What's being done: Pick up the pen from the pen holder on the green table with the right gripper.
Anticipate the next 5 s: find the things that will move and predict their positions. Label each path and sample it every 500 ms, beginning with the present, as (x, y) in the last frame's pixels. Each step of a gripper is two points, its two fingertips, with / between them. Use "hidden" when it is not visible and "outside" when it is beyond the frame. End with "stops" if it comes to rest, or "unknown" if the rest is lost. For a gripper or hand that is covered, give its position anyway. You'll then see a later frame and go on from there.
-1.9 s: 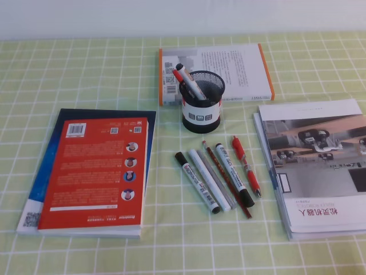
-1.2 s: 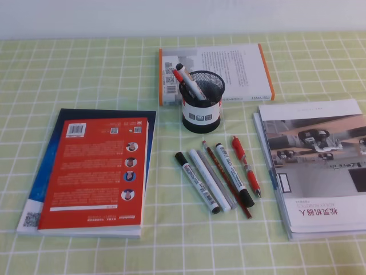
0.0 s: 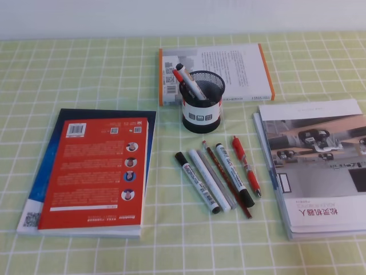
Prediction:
black robot gripper: outside outside outside (272, 182)/(278, 180) (213, 148)/(219, 145) (186, 125)/(191, 122) (189, 108)/(200, 101) (166, 110)/(186, 96) (172, 102)/(192, 89) (171, 98)/(190, 85) (172, 92)/(187, 82)

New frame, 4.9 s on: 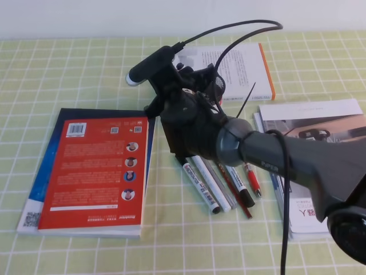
black pen with red caps: hidden hidden hidden hidden hidden (296, 188) (288, 182) (274, 173) (263, 166) stops
black robot gripper: (170, 95)/(188, 82) (179, 84)/(184, 80) (184, 69)/(189, 66) (189, 55)/(194, 52) (231, 98)/(237, 95) (274, 141)/(281, 139) (281, 154)/(288, 153) (265, 148)/(272, 146) (250, 144)/(263, 141) (291, 157)/(309, 153) (350, 174)/(365, 171)

